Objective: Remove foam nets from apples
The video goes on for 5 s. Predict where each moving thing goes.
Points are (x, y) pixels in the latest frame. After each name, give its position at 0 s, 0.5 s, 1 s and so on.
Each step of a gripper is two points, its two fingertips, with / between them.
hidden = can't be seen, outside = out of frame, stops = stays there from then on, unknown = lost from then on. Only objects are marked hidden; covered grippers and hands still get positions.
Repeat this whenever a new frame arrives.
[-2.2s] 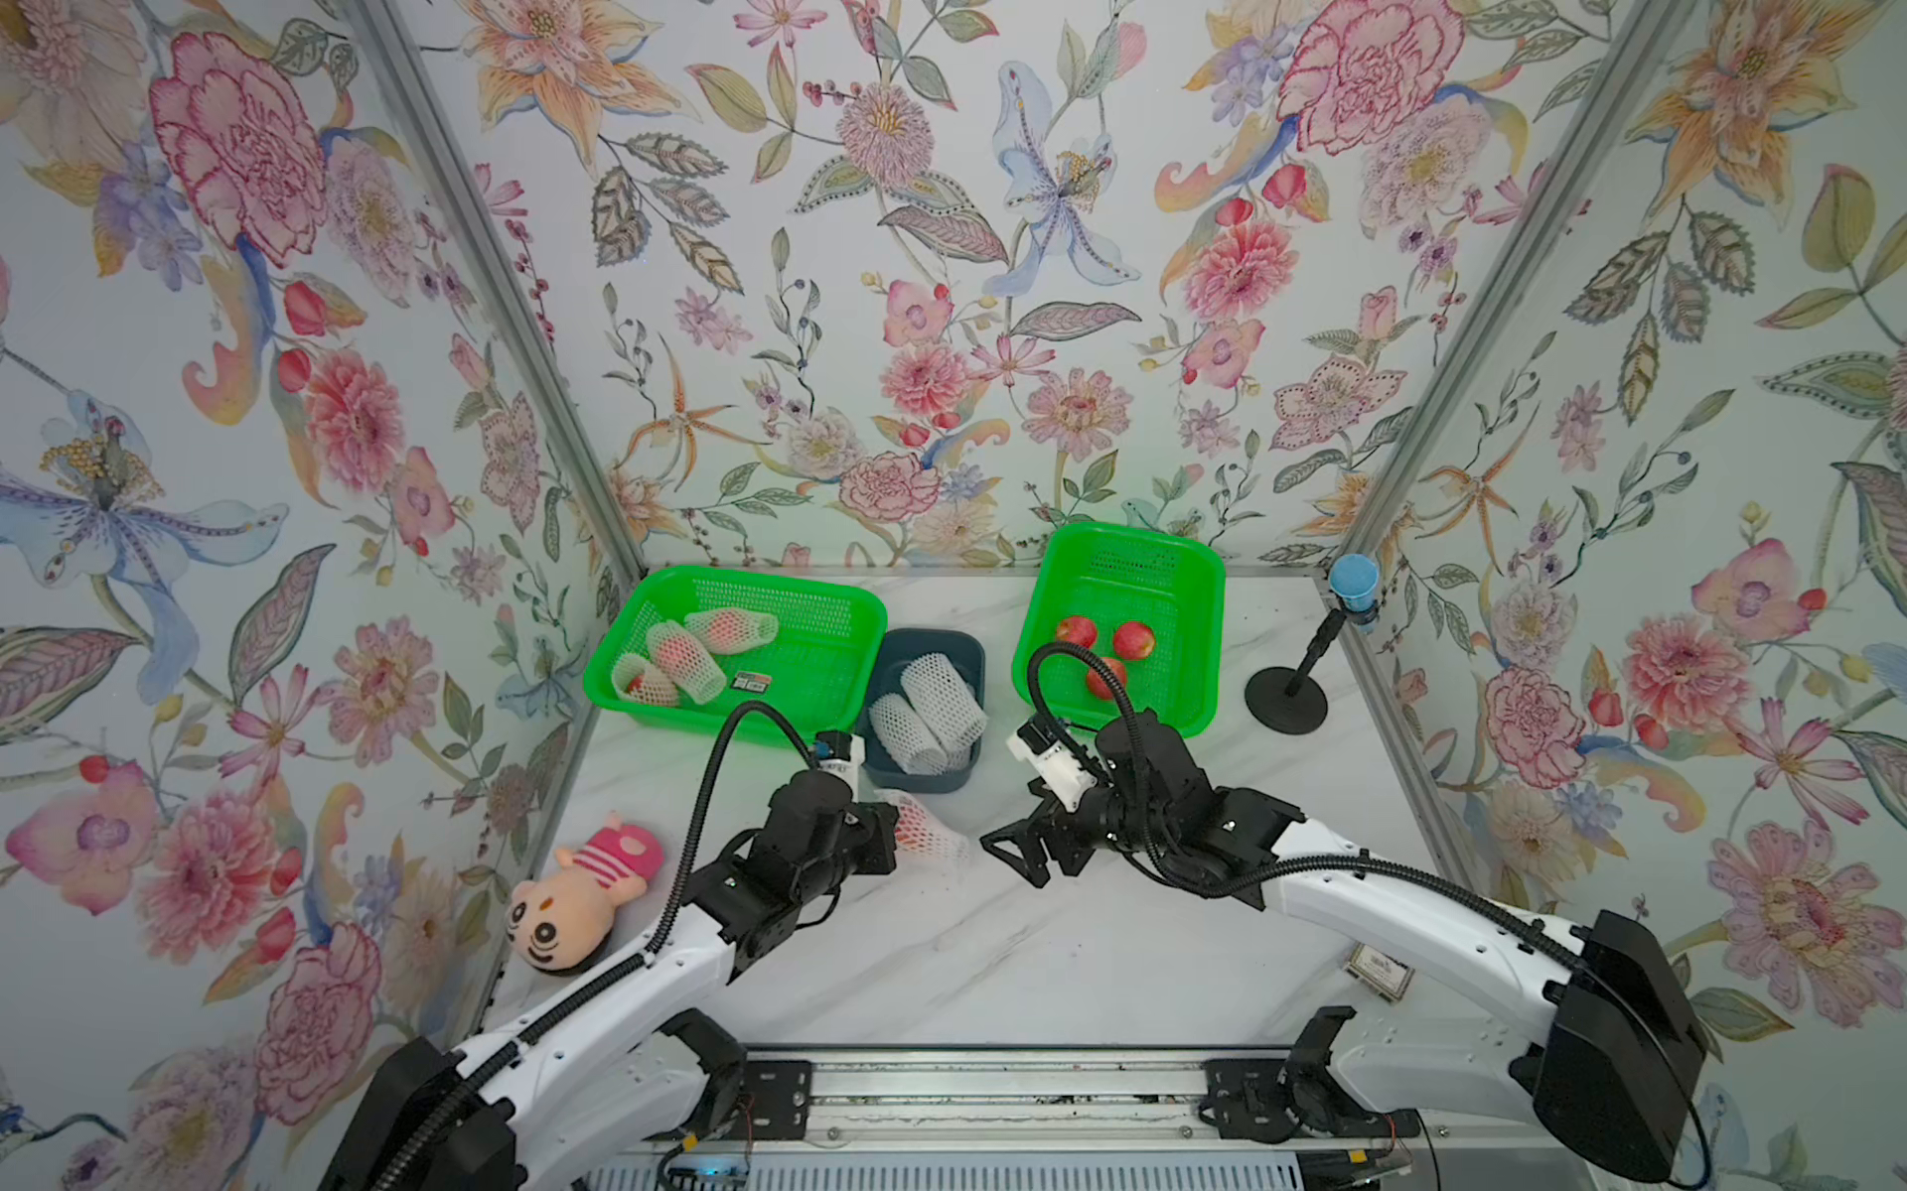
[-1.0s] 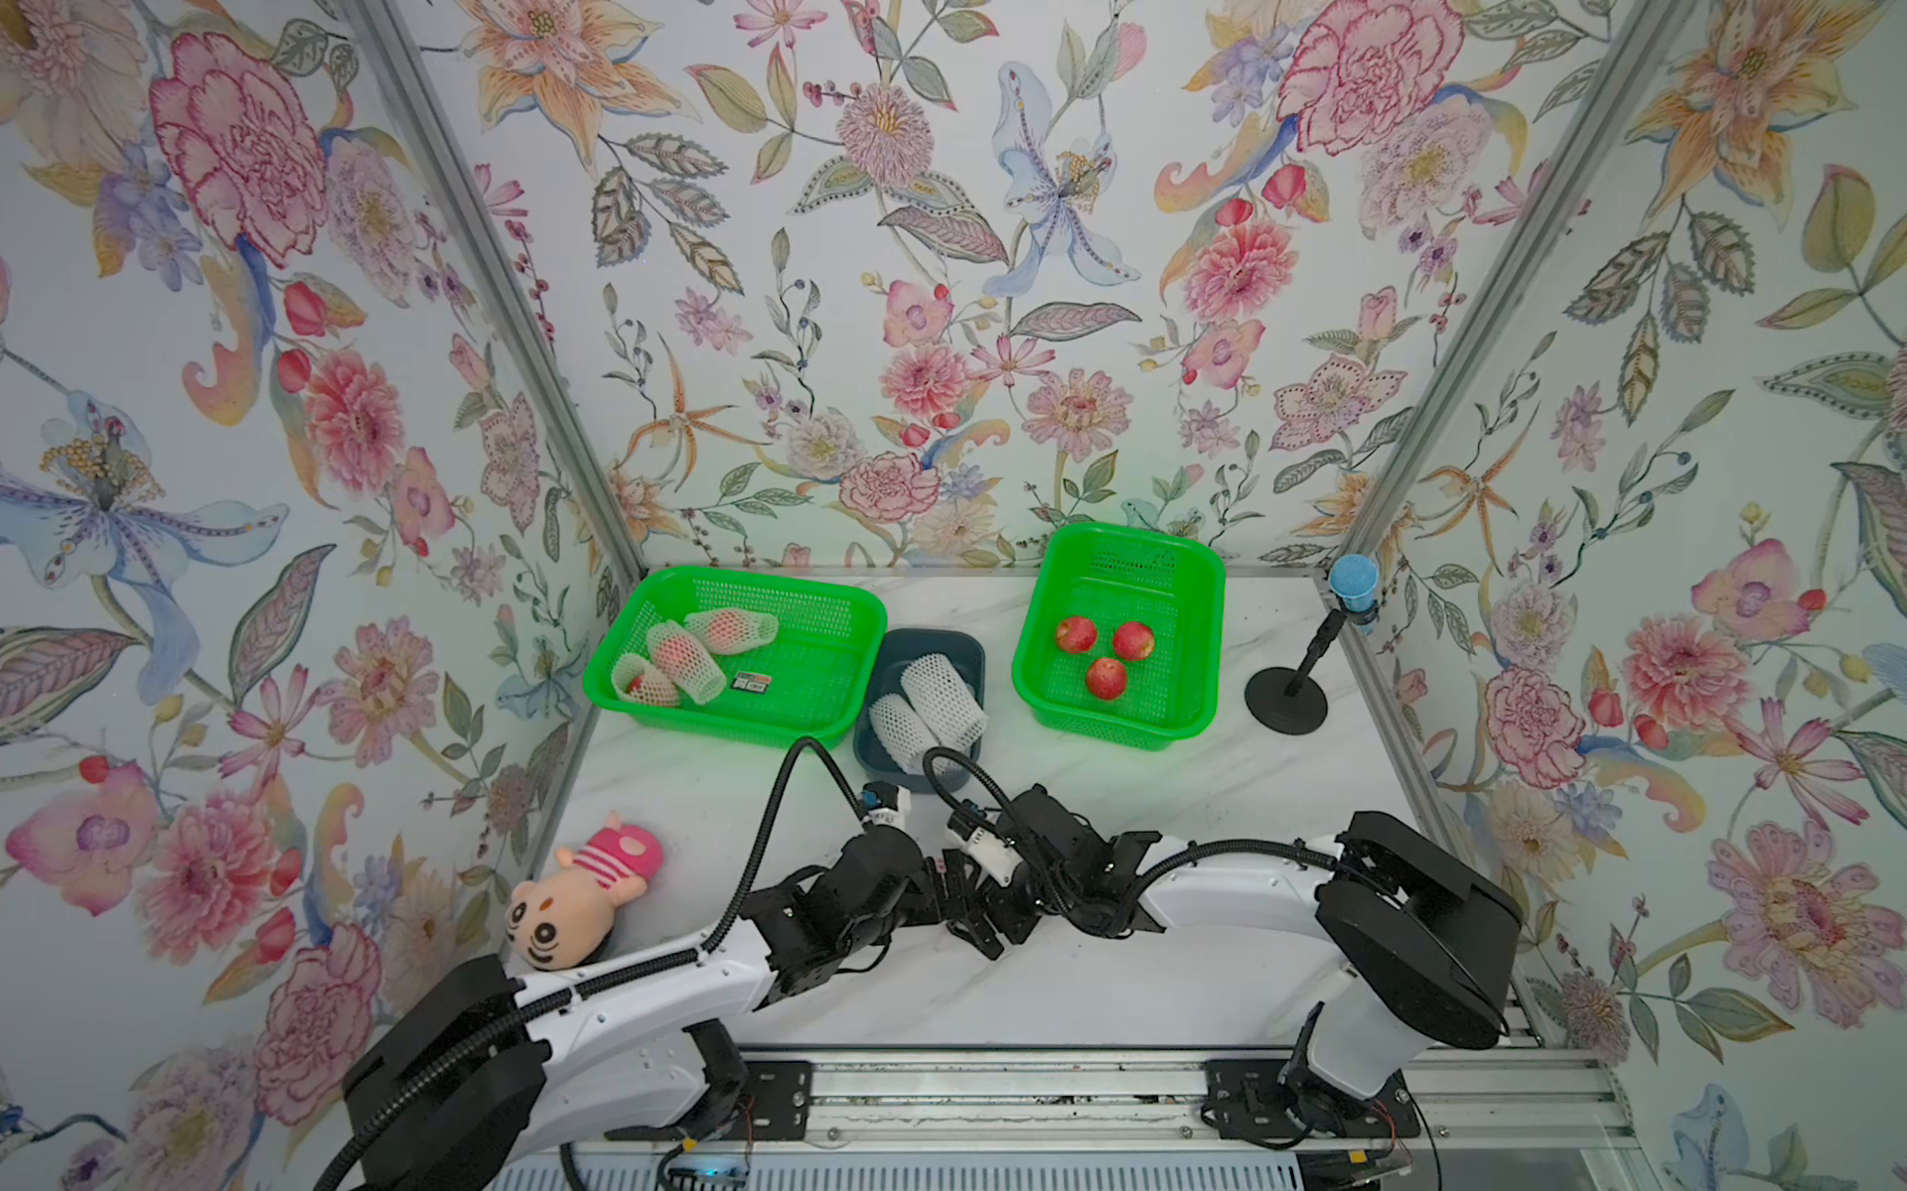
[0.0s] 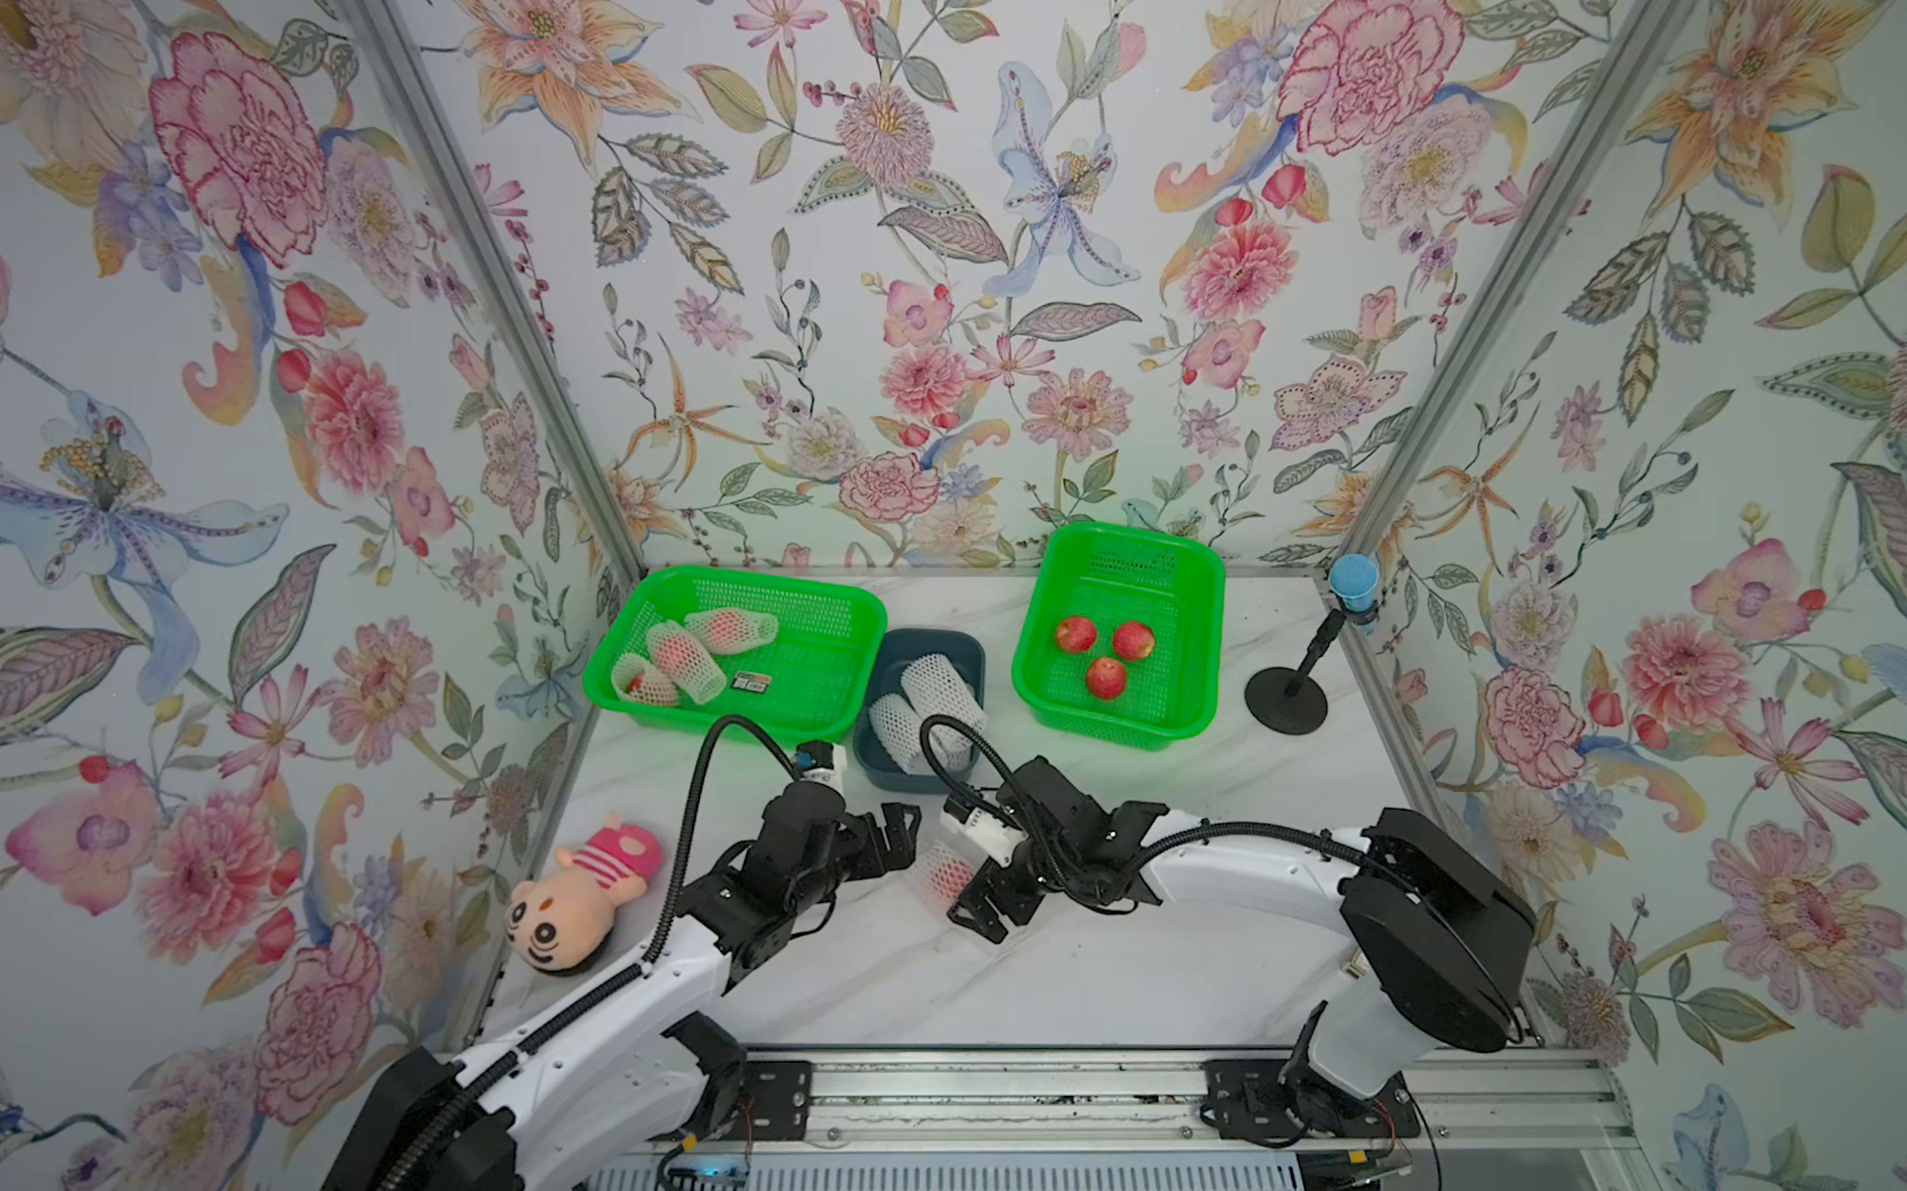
robot's left gripper: (851, 823)/(917, 812) (866, 822)/(931, 818) (888, 831)/(938, 831) (924, 863)/(935, 863) (934, 863)/(944, 862) (938, 844)/(948, 843) (945, 846)/(955, 845) (947, 849)/(957, 850) (942, 855)/(963, 857) (941, 853)/(967, 855) (929, 847)/(945, 847)
robot's right gripper: (952, 916)/(992, 860) (949, 925)/(979, 886) (972, 911)/(985, 893) (995, 903)/(997, 899) (993, 909)/(994, 907) (993, 912)/(994, 910) (994, 911)/(995, 909) (994, 901)/(995, 899) (992, 904)/(993, 902) (985, 892)/(985, 889) (990, 887)/(991, 884)

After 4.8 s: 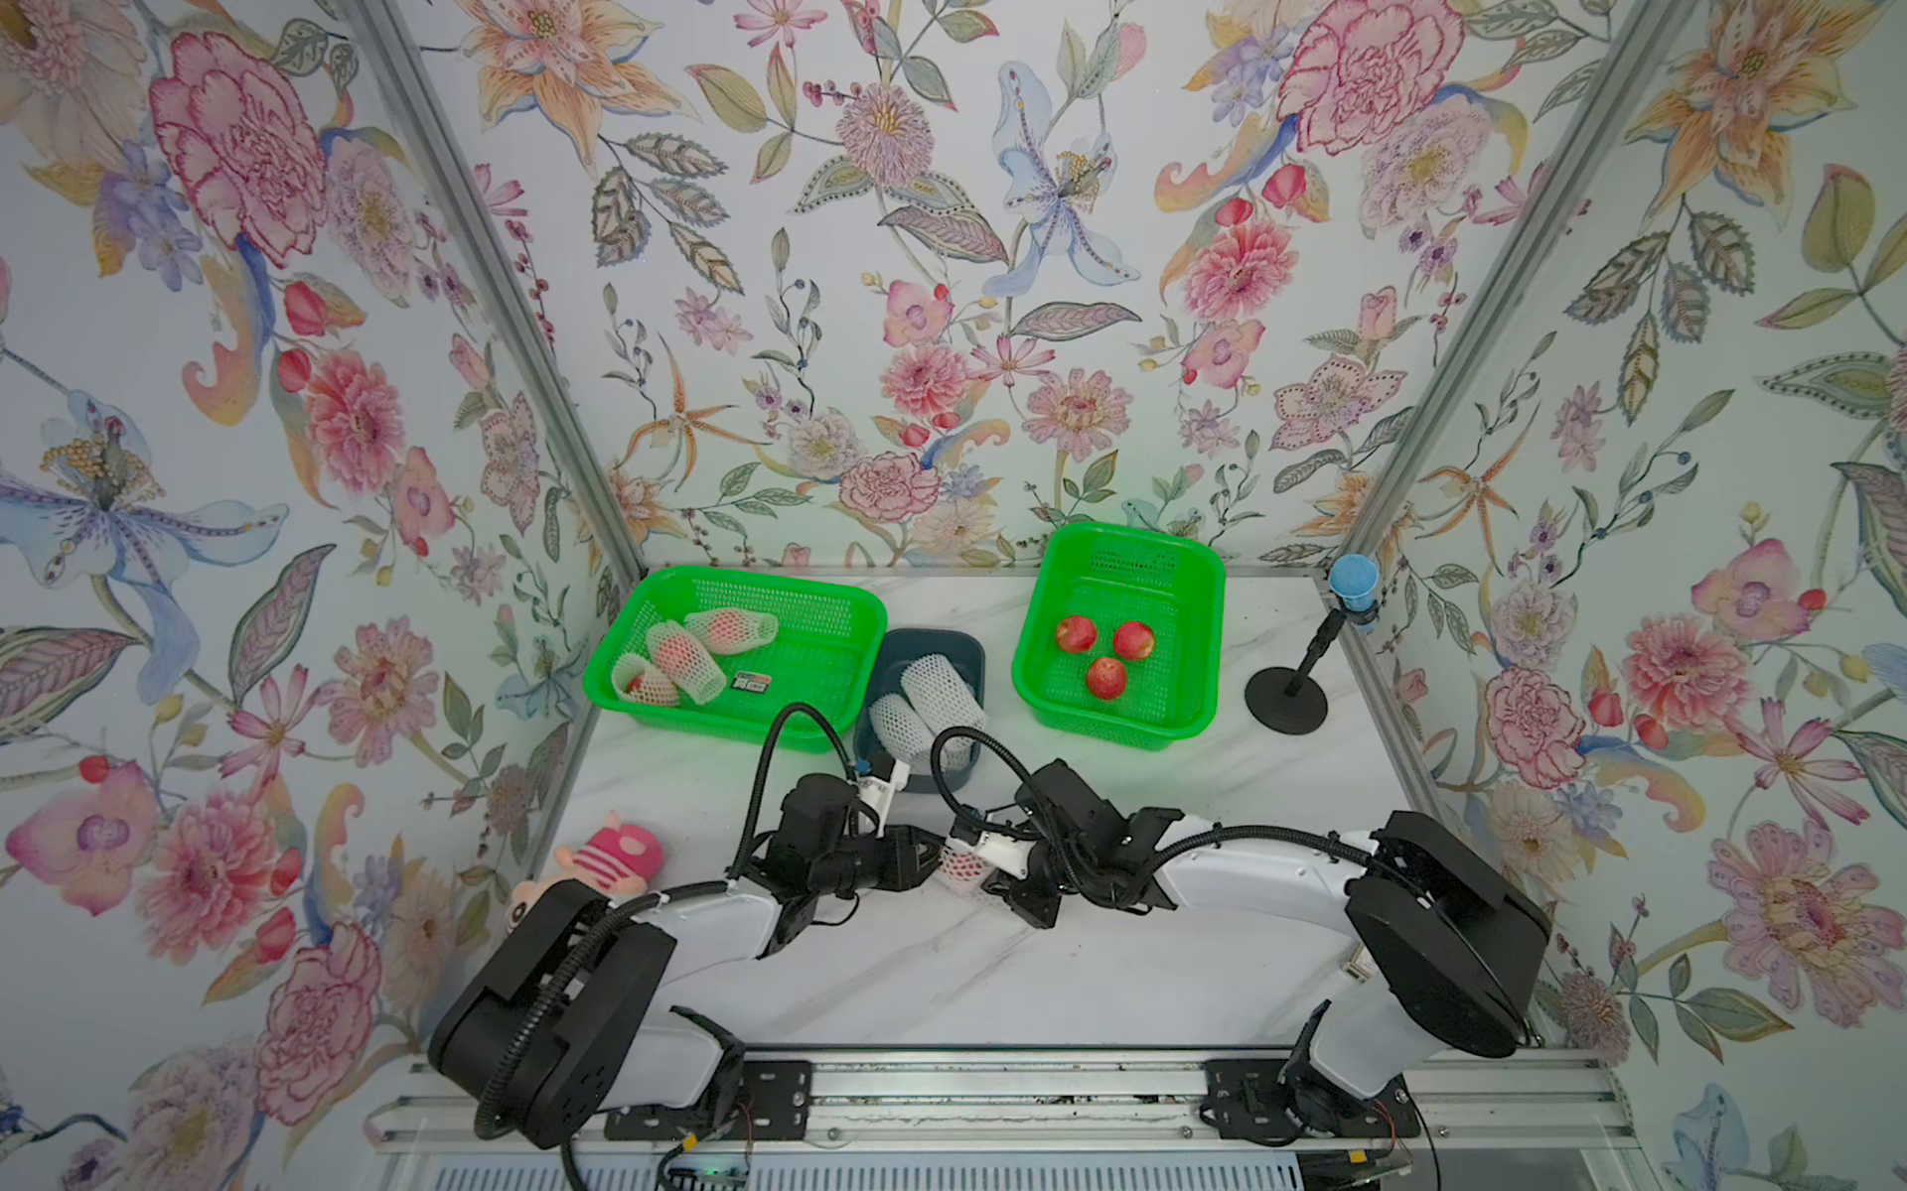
red apple: (965, 866) (962, 860) (965, 858) (960, 848) (955, 838) stops
white foam net: (968, 869) (968, 863) (977, 863) (960, 802) (943, 740) (928, 690) (920, 687) stops
robot's left gripper: (940, 848)/(955, 848) (917, 848)/(939, 847) (909, 849)/(949, 847) (914, 844)/(956, 843) (914, 843)/(957, 842) (884, 830)/(941, 834) (869, 835)/(928, 836) (873, 838)/(932, 838) (878, 829)/(937, 828) (839, 767)/(911, 765) (803, 774)/(881, 775)
robot's right gripper: (986, 888)/(987, 886) (1002, 892)/(1003, 890) (1006, 892)/(1008, 890) (1017, 915)/(1018, 912) (1007, 769)/(1009, 767) (921, 701)/(940, 686) (901, 709)/(951, 670) (925, 709)/(977, 662) (978, 838)/(1022, 778) (939, 863)/(985, 814) (924, 847)/(962, 814)

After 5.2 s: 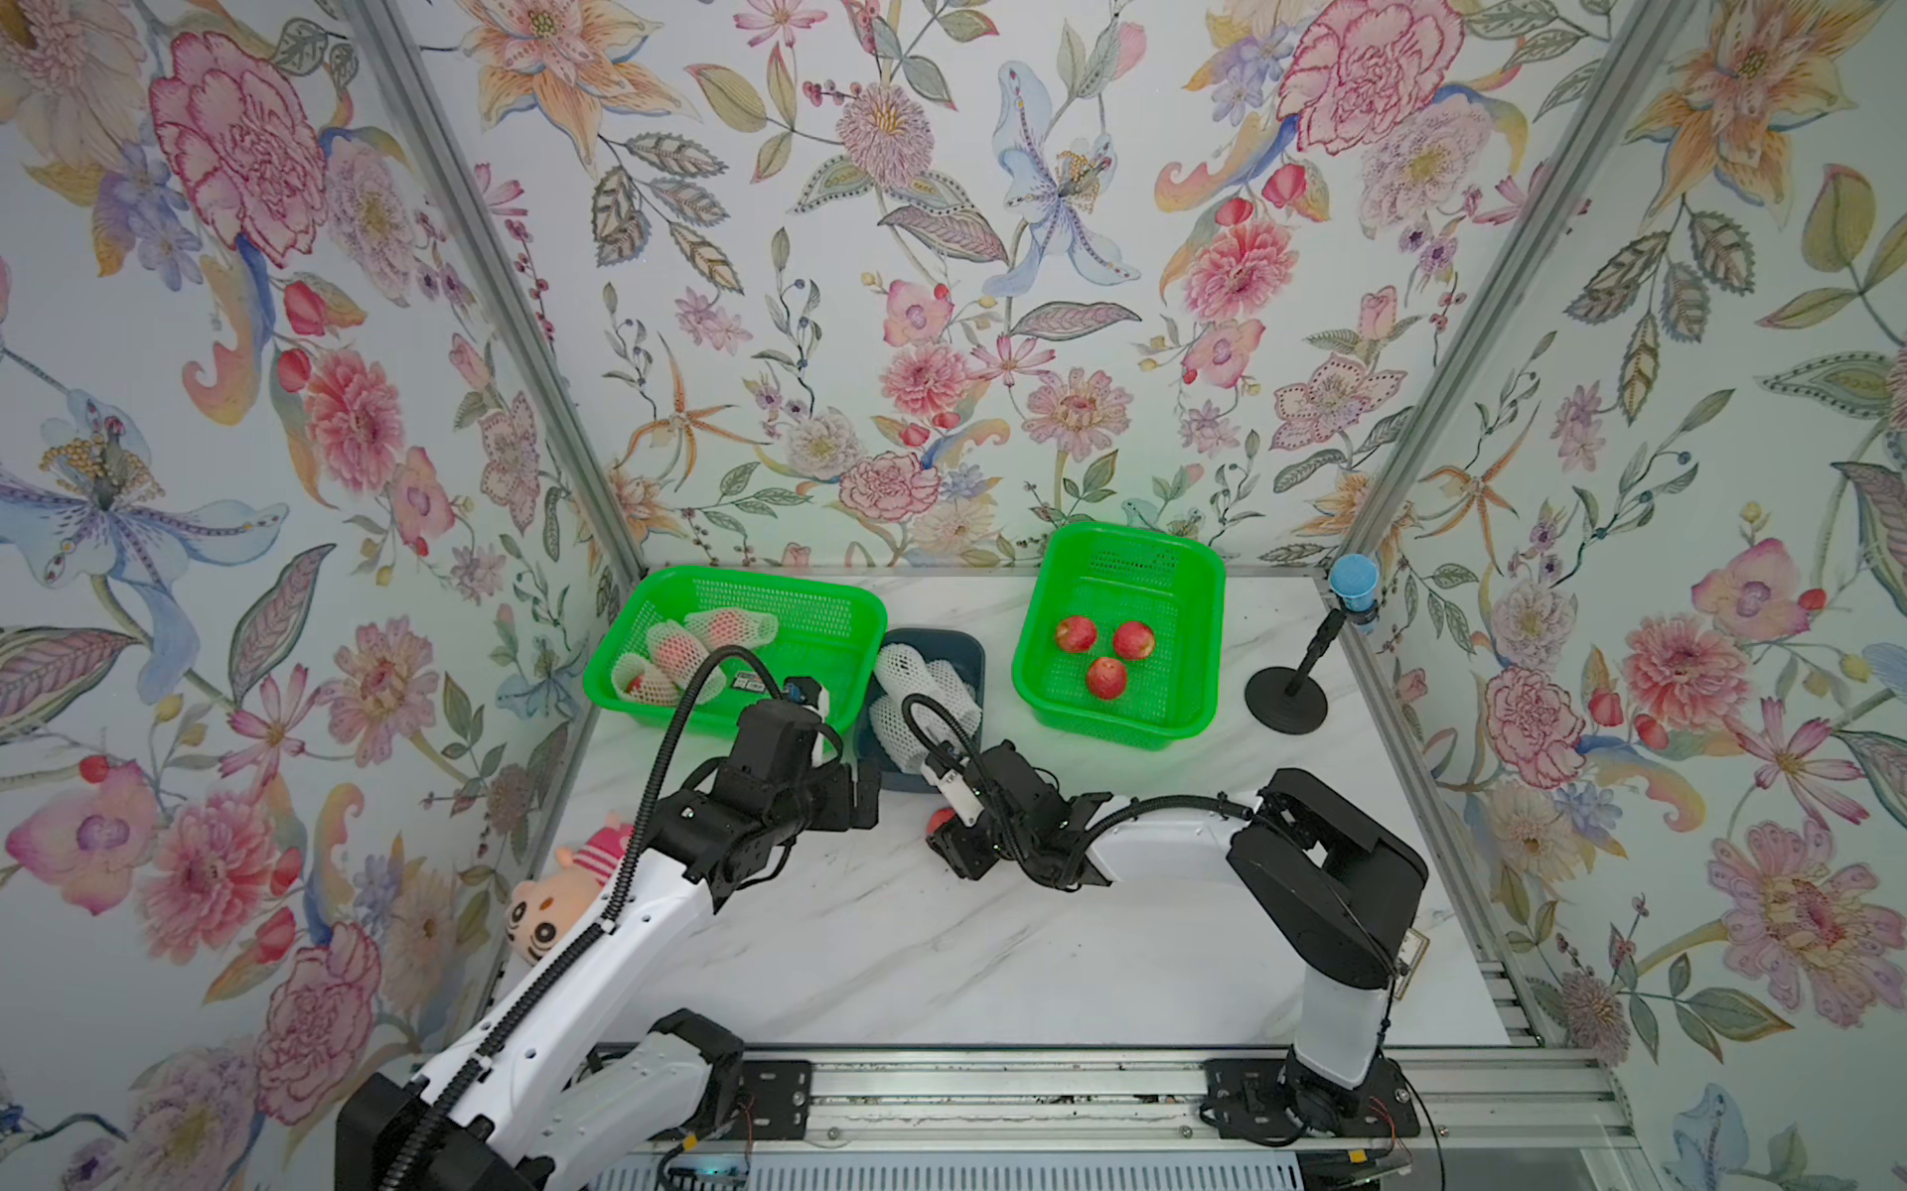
red apple: (945, 828) (980, 792) (1111, 682) (1136, 658) (1144, 688) (1156, 716) (1156, 721) (1156, 721) (1156, 721) (1156, 721) hidden
white foam net: (733, 631) (733, 631) (733, 631) (733, 631) (733, 631) (733, 631) (733, 631) (733, 632) (735, 641) (748, 657) (779, 667)
robot's left gripper: (799, 776)/(878, 778) (787, 756)/(866, 756) (755, 744)/(835, 739) (712, 725)/(790, 711) (691, 673)/(762, 655) (695, 611)/(757, 597) (715, 612)/(761, 601) (725, 615)/(755, 604) (712, 649)/(748, 635) (732, 651)/(736, 650) (751, 654)/(753, 654)
robot's right gripper: (929, 842)/(958, 816) (964, 807)/(989, 784) (1107, 685)/(1138, 678) (1116, 673)/(1145, 671) (1111, 687)/(1147, 684) (1105, 692)/(1164, 685) (1096, 663)/(1164, 646) (1098, 690)/(1166, 667) stops

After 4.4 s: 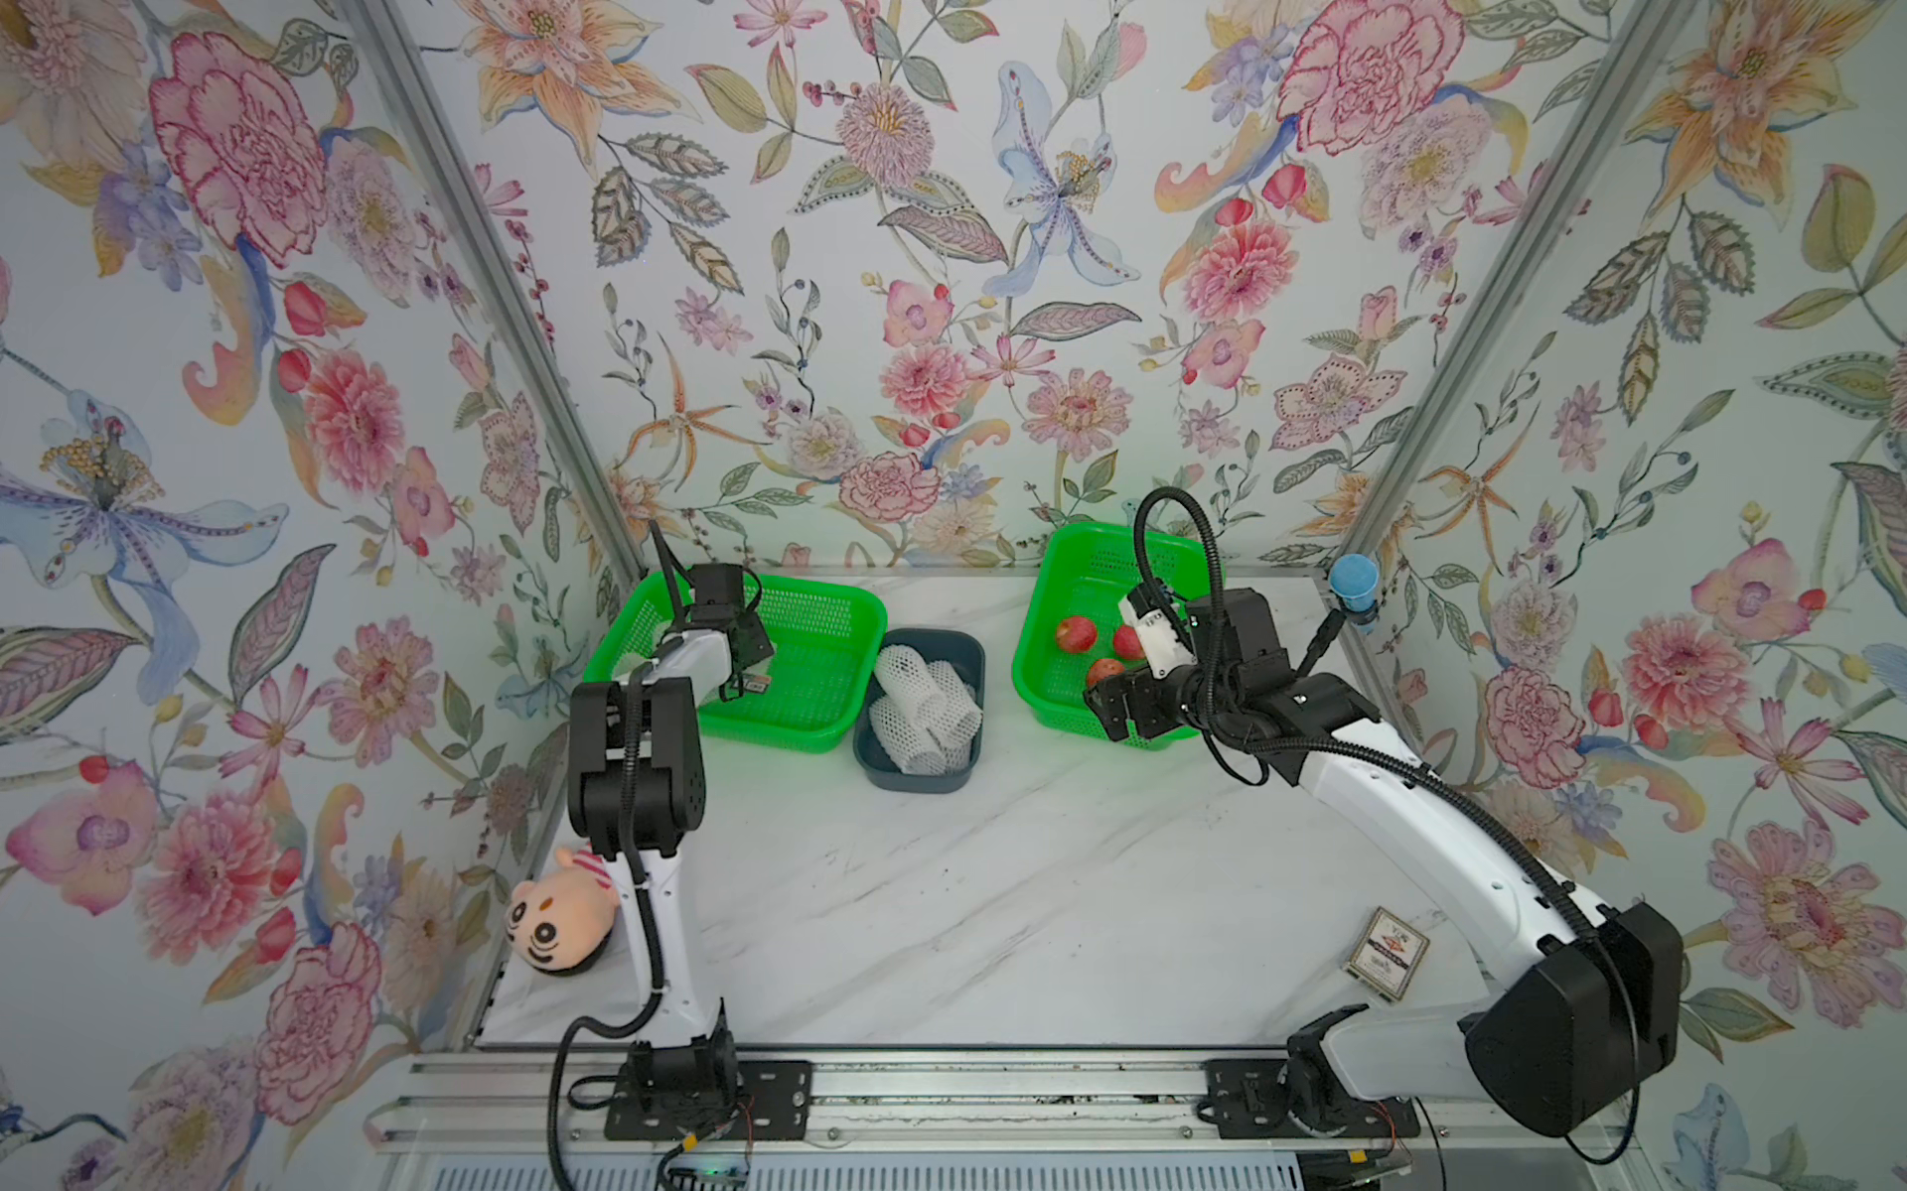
red apple: hidden hidden hidden (857, 718) (942, 811) (984, 857) (970, 877) (969, 896) stops
white foam net: (742, 655) (773, 665) (804, 676) (857, 725) (942, 819) (983, 863) (968, 883) (968, 897) stops
robot's left gripper: (728, 648)/(739, 644) (741, 653)/(743, 652) (790, 667)/(793, 667) (842, 743)/(845, 743) (935, 829)/(937, 830) (974, 880)/(976, 881) (929, 884)/(953, 898) (889, 859)/(961, 890) (878, 868)/(950, 888) (903, 831)/(973, 848) (861, 840)/(932, 844)
robot's right gripper: (1087, 696)/(1154, 670) (1086, 697)/(1153, 671) (1082, 696)/(1148, 669) (1063, 700)/(1127, 672) (1045, 768)/(1104, 740) (1058, 800)/(1119, 772) (1034, 836)/(1091, 801) (1010, 860)/(1064, 820) (977, 925)/(1021, 867) (996, 908)/(1044, 853) (1068, 839)/(1128, 812)

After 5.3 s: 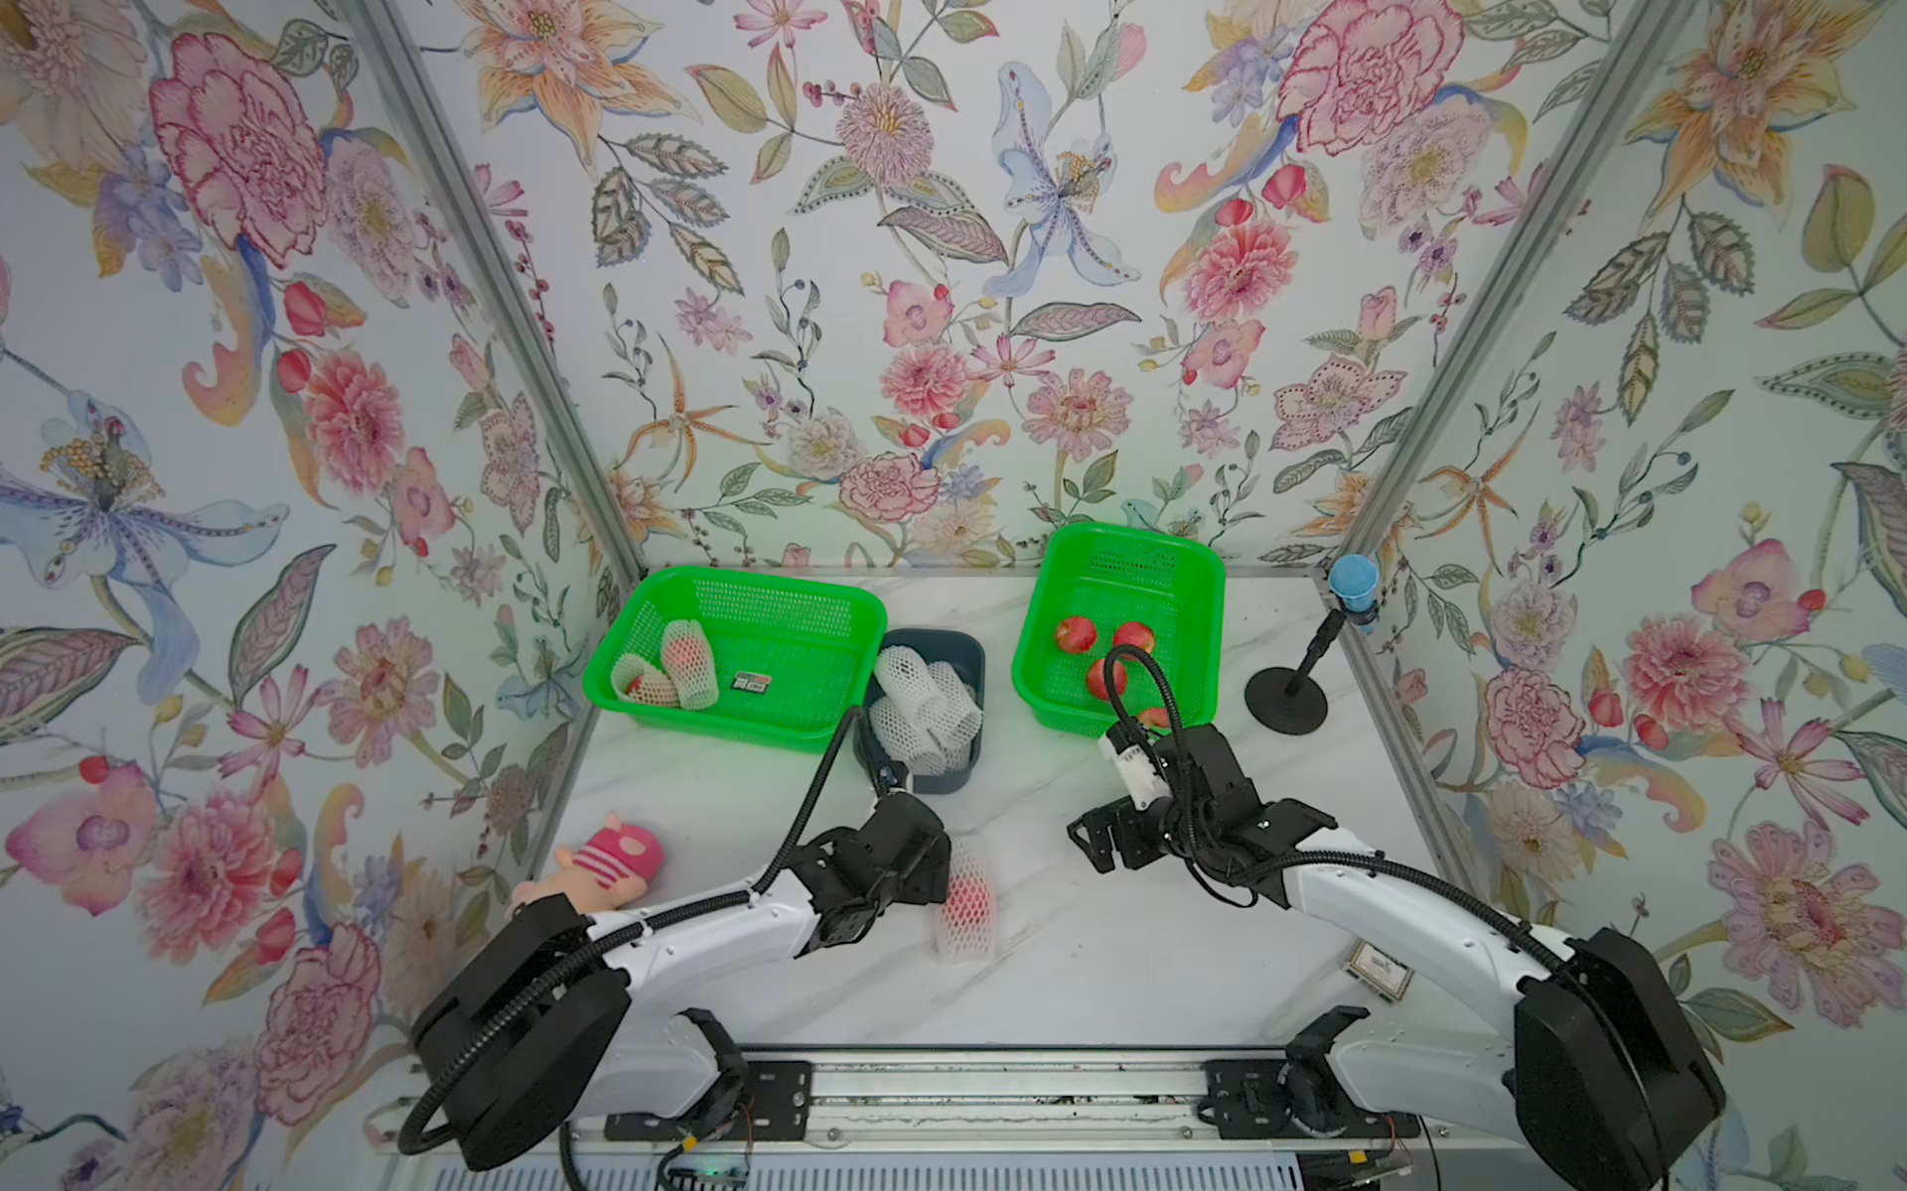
robot's left gripper: (874, 847)/(942, 853) (924, 815)/(989, 835) (924, 880)/(969, 903) (950, 899)/(979, 915) (946, 901)/(981, 921) (929, 908)/(981, 939) (944, 919)/(978, 942) stops
robot's right gripper: (1071, 832)/(1131, 806) (1074, 828)/(1134, 806) (1030, 807)/(1063, 792) (986, 829)/(998, 818) (989, 861)/(996, 852) (1011, 909)/(1017, 901) (1014, 904)/(1021, 895) (1002, 862)/(1012, 851) (995, 872)/(1003, 861) (987, 902)/(998, 886) (973, 933)/(994, 894)

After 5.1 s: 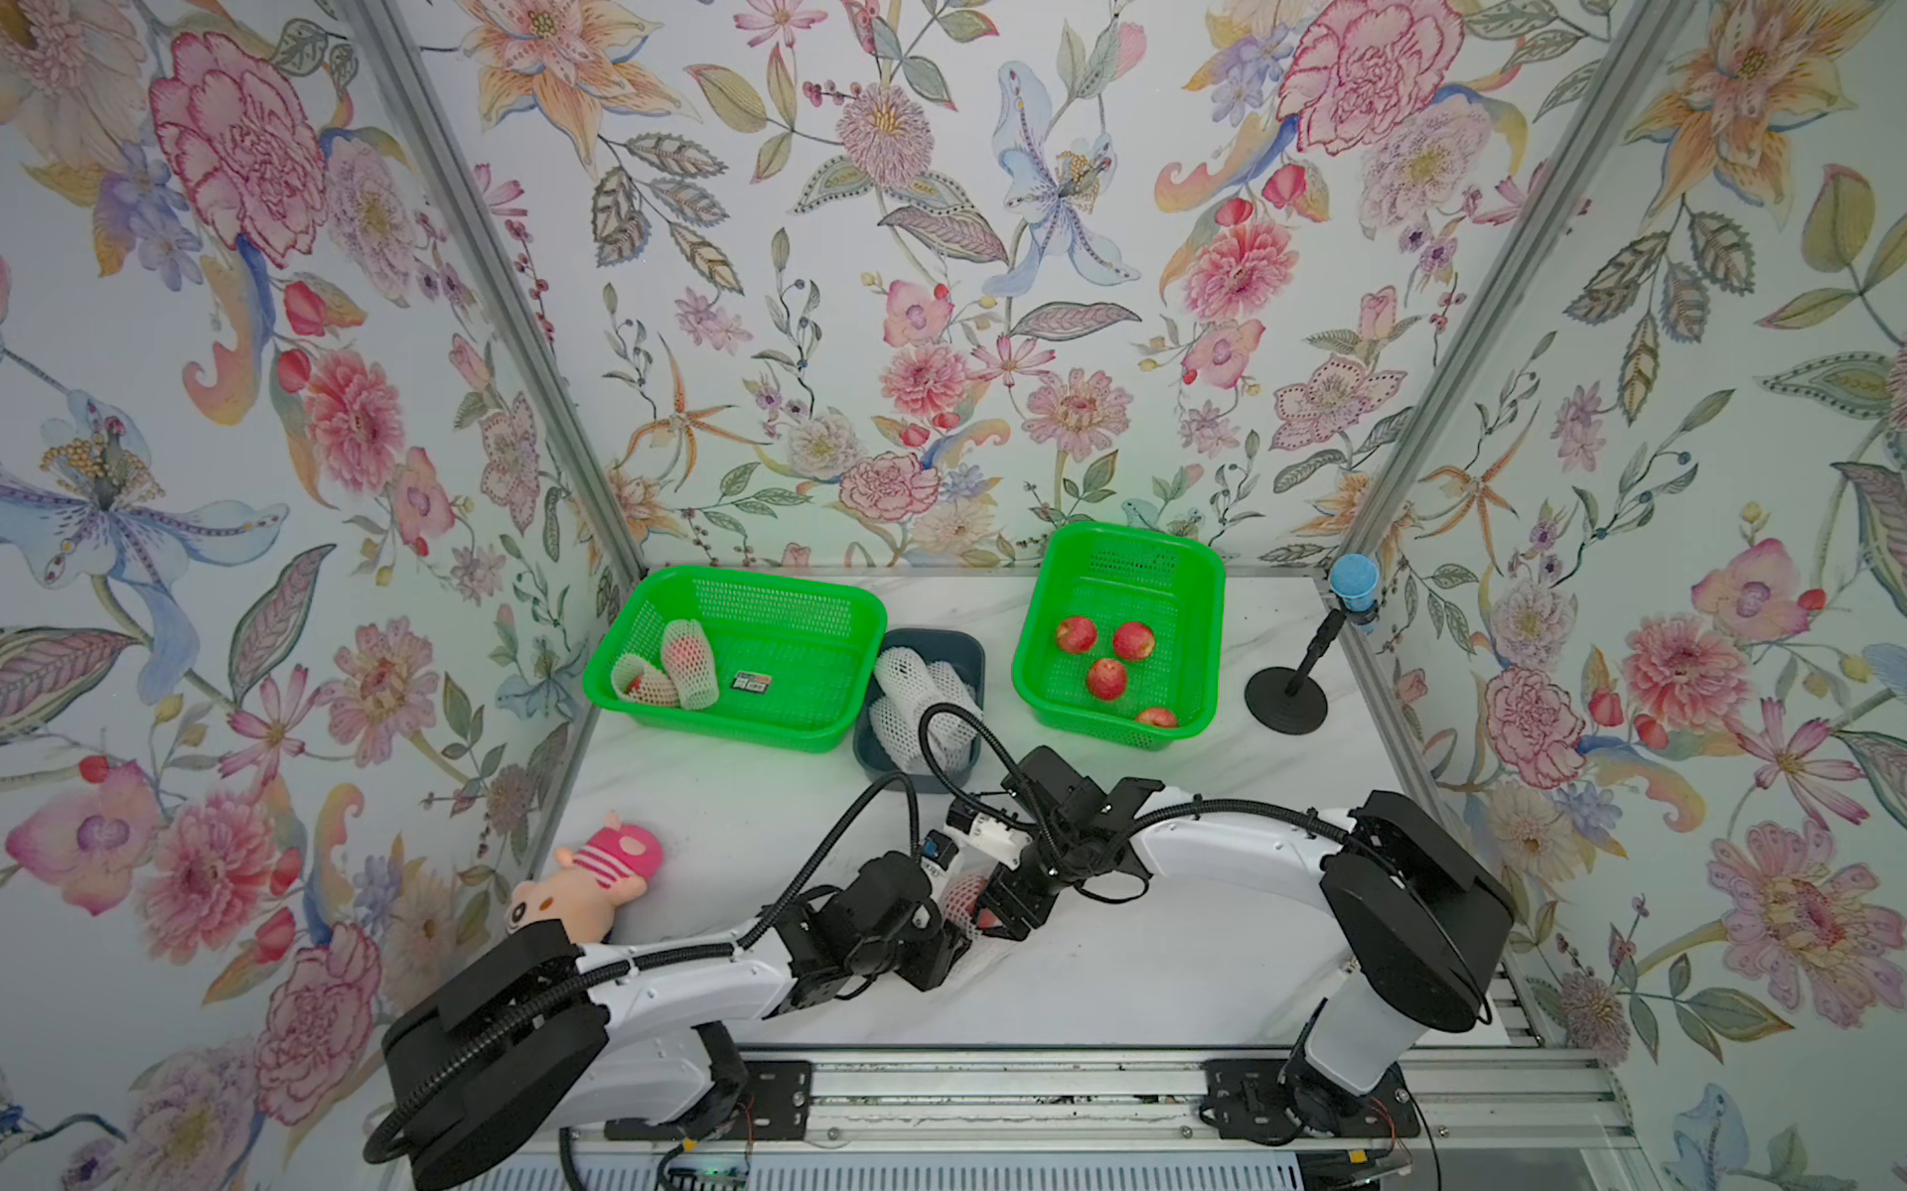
red apple: (971, 899) (988, 883) (1004, 866) (1005, 855) (1007, 844) (1012, 827) (1013, 813) (1009, 805) (1053, 752) (1125, 667) (1141, 671)
white foam net: (962, 890) (976, 889) (989, 887) (988, 889) (987, 890) (988, 888) (992, 888) (996, 890) (998, 890) (998, 885) (998, 810)
robot's left gripper: (939, 925)/(970, 944) (939, 925)/(970, 944) (943, 918)/(978, 942) (954, 919)/(976, 934) (962, 925)/(964, 926) (959, 926)/(961, 927) (956, 922)/(973, 934) (952, 910)/(992, 939) (972, 923)/(974, 924) (970, 922)/(972, 924) (967, 860)/(969, 861)
robot's right gripper: (971, 931)/(992, 894) (993, 901)/(1010, 881) (1026, 882)/(1049, 863) (1004, 878)/(1038, 850) (983, 856)/(1017, 831) (1007, 845)/(1043, 824) (996, 826)/(1031, 805) (990, 814)/(1019, 795) (1025, 764)/(1055, 747) (1109, 665)/(1143, 661) (1130, 668)/(1167, 667)

